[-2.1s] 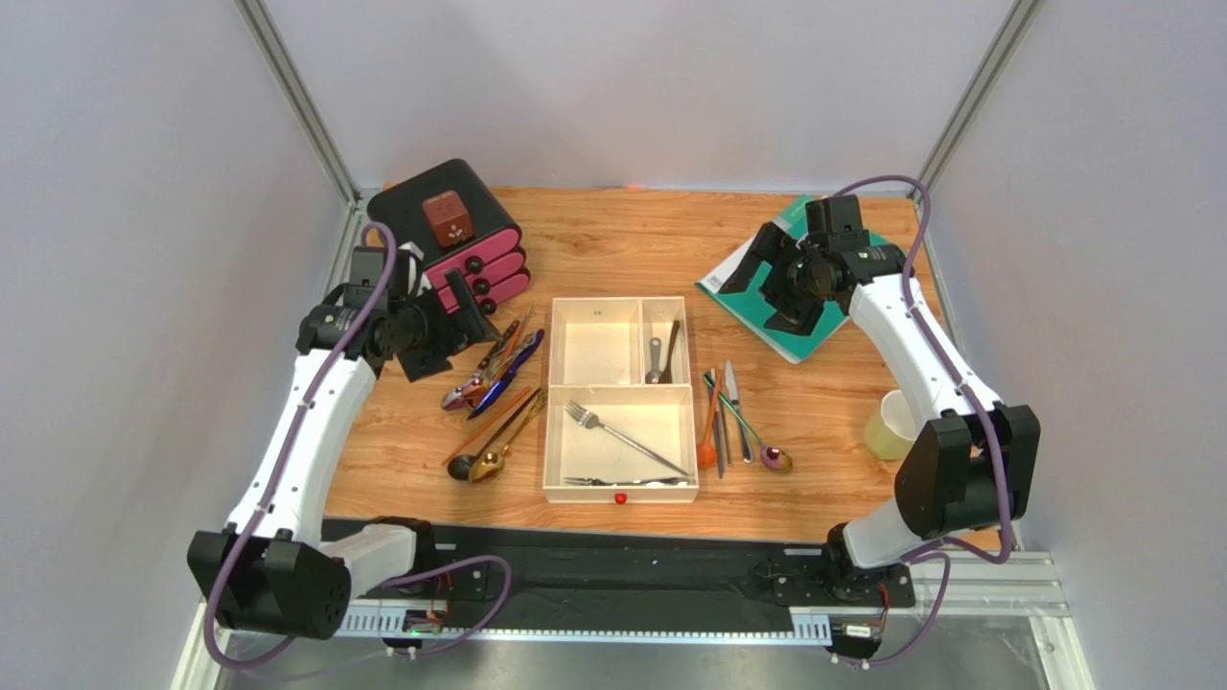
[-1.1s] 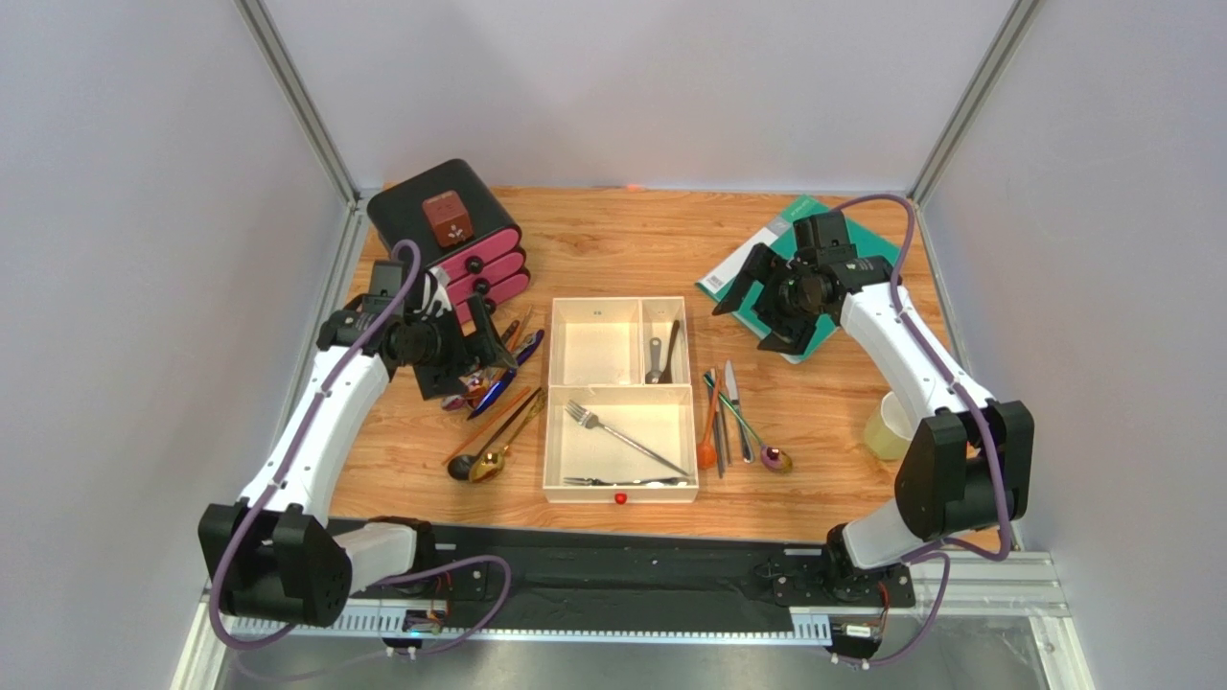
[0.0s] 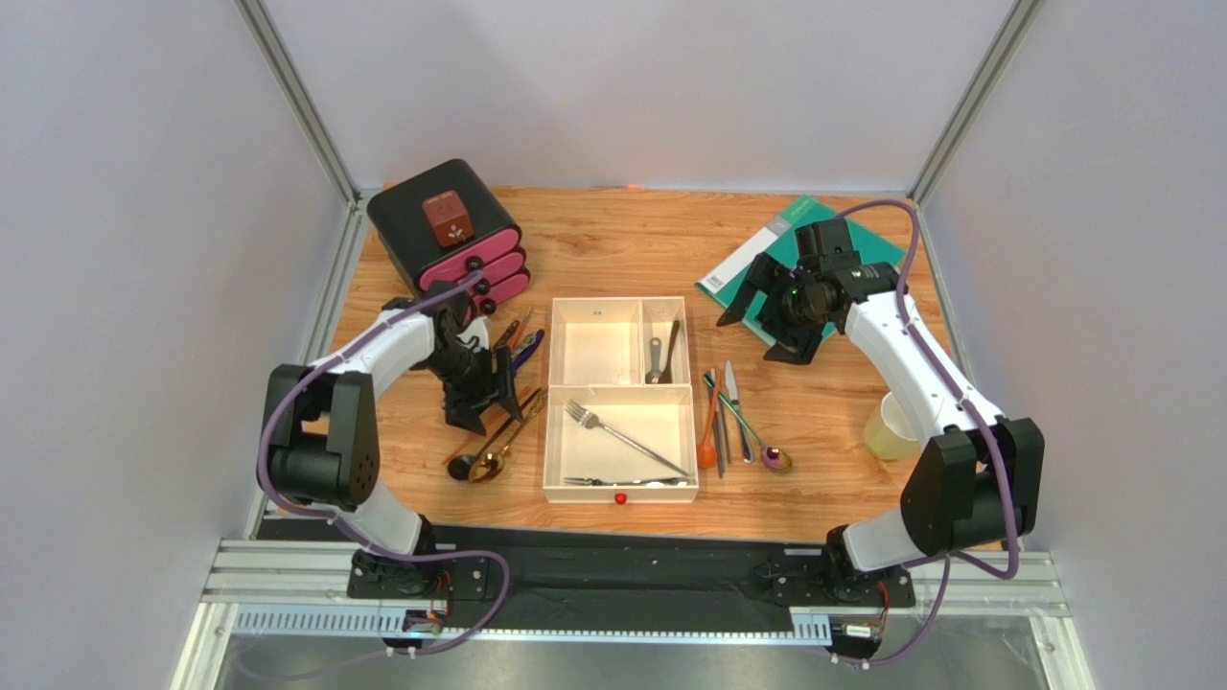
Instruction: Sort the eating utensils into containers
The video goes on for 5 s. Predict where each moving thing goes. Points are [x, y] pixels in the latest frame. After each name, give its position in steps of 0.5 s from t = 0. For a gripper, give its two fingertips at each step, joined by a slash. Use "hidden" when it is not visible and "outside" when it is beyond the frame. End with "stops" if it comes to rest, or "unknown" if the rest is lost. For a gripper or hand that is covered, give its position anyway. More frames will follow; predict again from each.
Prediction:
black spoon: [489, 435] [489, 435] [489, 435] [489, 435] [489, 435] [492, 433] [497, 427] [496, 413] [513, 394] [554, 368] [599, 353]
gold spoon: [506, 439] [506, 439] [506, 439] [506, 439] [506, 439] [513, 437] [527, 428] [535, 418] stops
robot's left gripper: [488, 431]/[522, 419] [486, 433]/[518, 423] [491, 437]/[524, 434] [482, 432]/[513, 432] [489, 432]/[505, 433] [498, 436]/[498, 436] [503, 435]/[503, 435] [500, 409]/[500, 409] [507, 380]/[507, 380] [558, 363]/[558, 363] [607, 352]/[607, 352]

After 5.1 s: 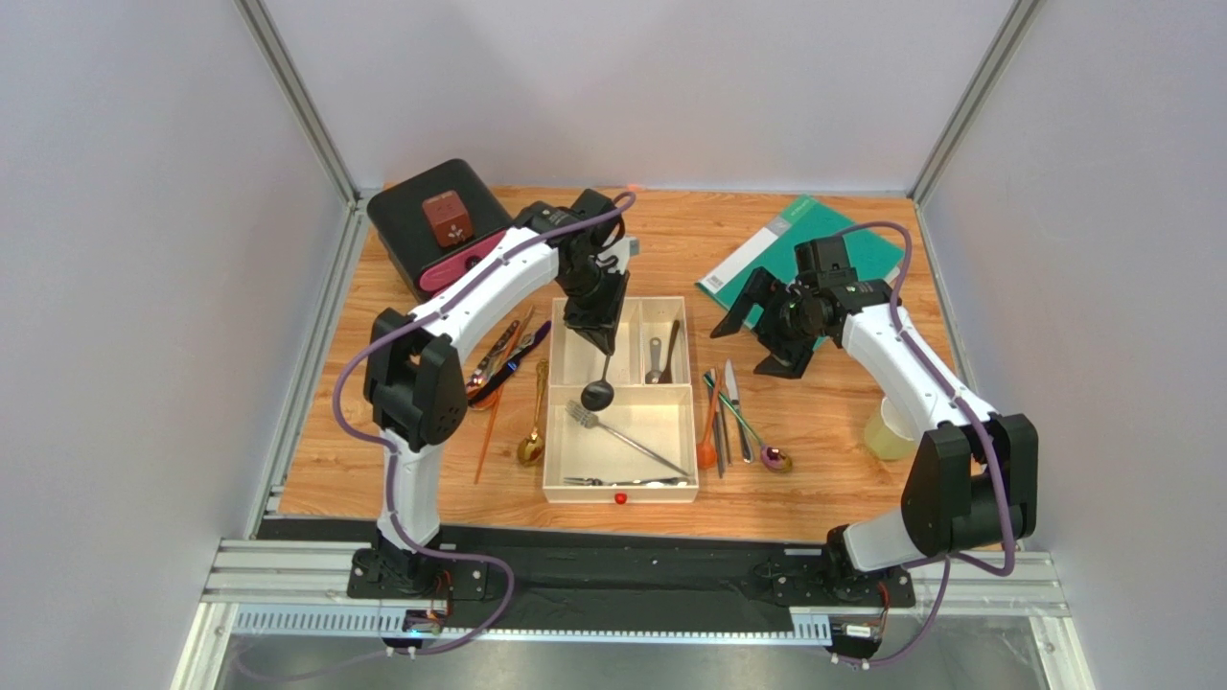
black spoon: [606, 351] [628, 344] [634, 339] [601, 341] [592, 343] [594, 355] [601, 361] [596, 356] [612, 336] [653, 321] [666, 330]
robot's left gripper: [613, 351]/[613, 351] [647, 344]/[647, 344] [645, 341]/[645, 341] [606, 344]/[606, 344] [595, 342]/[595, 342] [603, 356]/[603, 356] [607, 361]/[607, 361] [597, 359]/[597, 359] [614, 325]/[614, 325] [670, 315]/[670, 315] [674, 328]/[674, 328]

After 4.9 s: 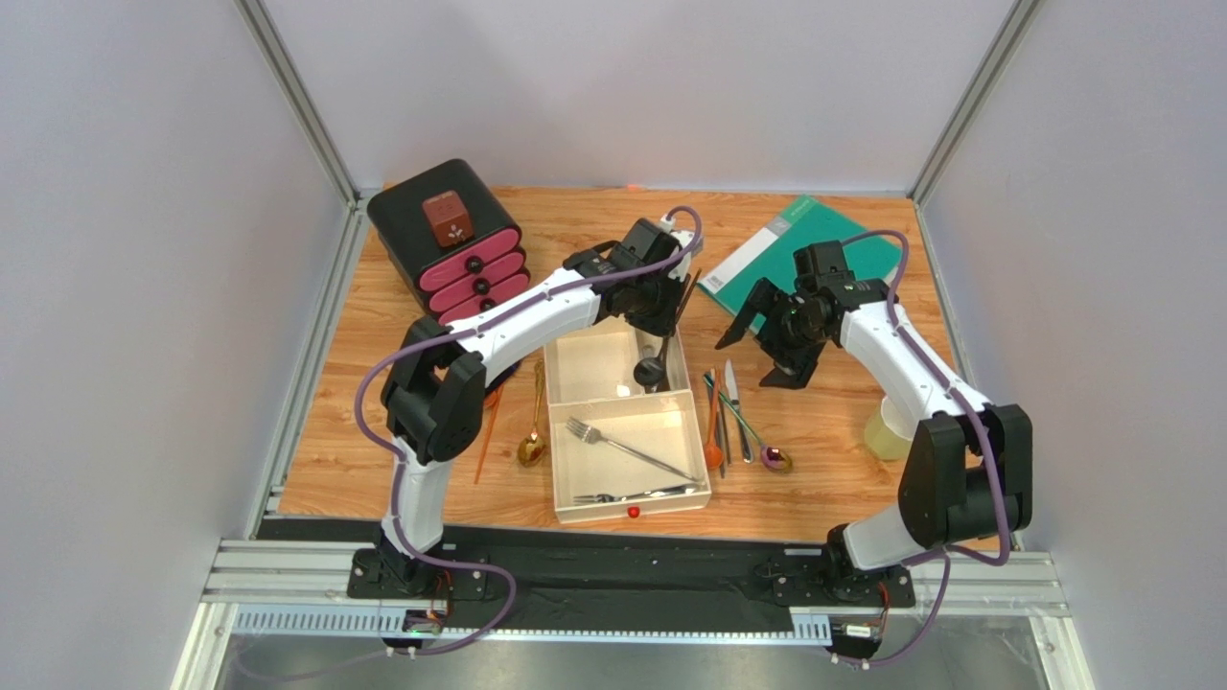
robot's left gripper: [674, 332]/[674, 332] [678, 317]/[678, 317] [673, 342]/[673, 342] [659, 343]/[677, 350] [605, 287]/[632, 294] [490, 375]/[518, 376] [511, 412]/[533, 412] [524, 413]/[544, 415] [532, 410]/[544, 412] [528, 412]/[532, 413] [528, 418]/[528, 418]
robot's right gripper: [719, 347]/[761, 381] [721, 350]/[763, 384] [721, 351]/[763, 385] [721, 351]/[763, 386] [725, 351]/[767, 385] [723, 334]/[763, 369] [719, 329]/[759, 365] [718, 323]/[757, 359] stops

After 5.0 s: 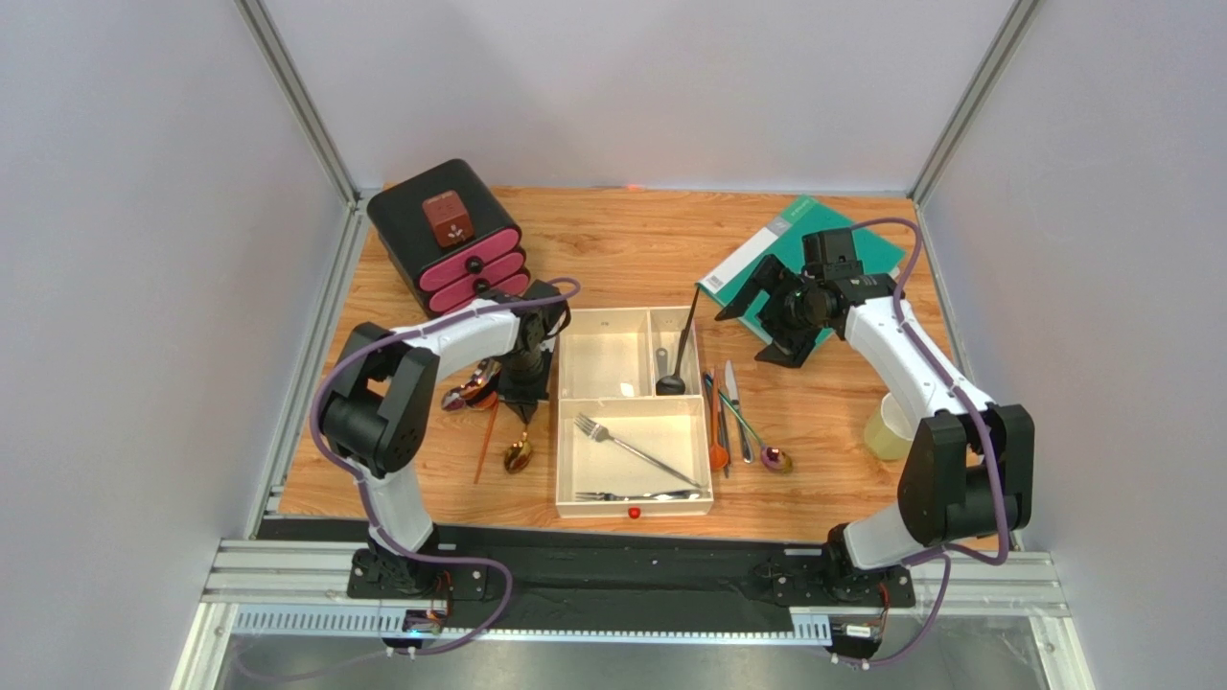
gold spoon: [525, 422] [522, 399] [553, 371] [615, 334] [661, 317] [680, 328] [669, 349] stops
robot's left gripper: [528, 418]/[528, 418] [522, 386]/[522, 386] [546, 362]/[546, 362] [626, 325]/[626, 325] [664, 304]/[664, 304] [685, 315]/[685, 315] [676, 345]/[676, 345] [670, 342]/[676, 344] [657, 320]/[671, 324] [616, 339]/[631, 344] [554, 344]/[569, 347]

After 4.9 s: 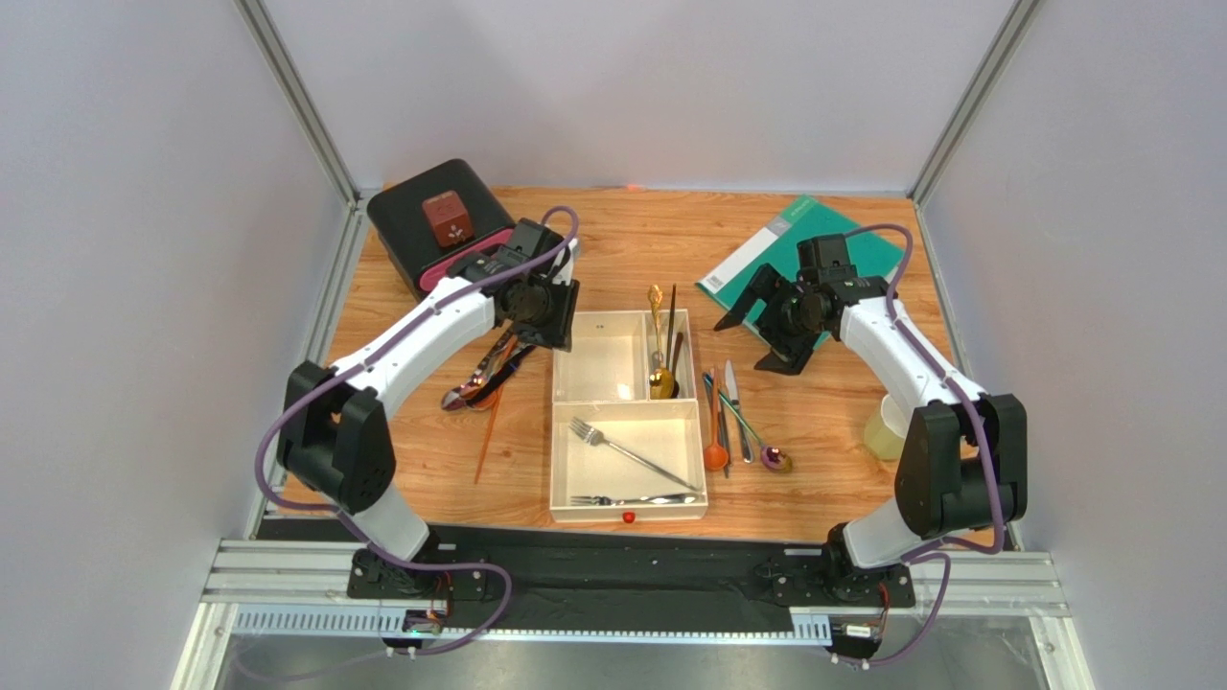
gold spoon: [660, 347] [660, 347] [660, 348] [664, 353] [665, 352] [663, 346] [660, 322] stops
cream divided tray: [627, 416] [627, 416] [626, 416] [619, 417] [617, 414] [618, 409] [622, 387] stops
large silver fork: [631, 454] [631, 454] [629, 454] [619, 454] [617, 452] [619, 448] [627, 426] stops
slim shiny fork: [633, 500] [633, 500] [631, 500] [614, 499] [608, 495] [611, 490] [626, 467] stops
robot's left gripper: [556, 345]/[571, 347] [551, 373]/[564, 375] [551, 388]/[562, 389] [561, 380]/[561, 380] [562, 369]/[562, 369] [560, 367]/[560, 367] [560, 354]/[560, 354] [543, 345]/[556, 345] [499, 350]/[513, 347] [510, 363]/[522, 361] [517, 364]/[527, 363]
robot's right gripper: [718, 328]/[756, 364] [705, 340]/[744, 374] [703, 341]/[742, 375] [702, 341]/[742, 374] [702, 340]/[741, 373] [704, 335]/[744, 368] [713, 343]/[754, 377] [706, 373]/[752, 401] [726, 378]/[733, 380] [710, 400]/[727, 403] [710, 410]/[723, 413]

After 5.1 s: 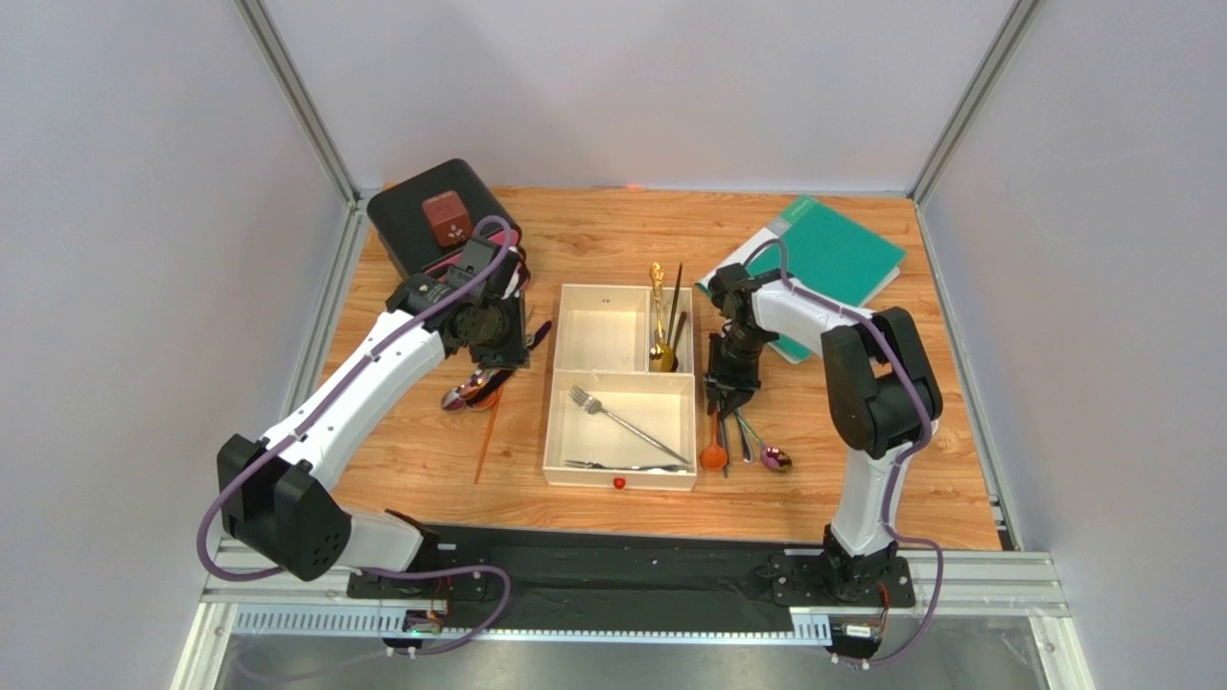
orange spoon: [715, 429] [723, 426] [709, 364] [687, 310] [681, 323] [673, 331] stops
robot's right gripper: [711, 412]/[723, 414] [726, 417]/[727, 417] [718, 324]/[718, 325] [688, 300]/[688, 300] [677, 307]/[677, 307] [667, 322]/[667, 322] [670, 310]/[671, 310] [665, 317]/[691, 316] [677, 289]/[713, 293] [713, 311]/[750, 326] [729, 377]/[768, 388]

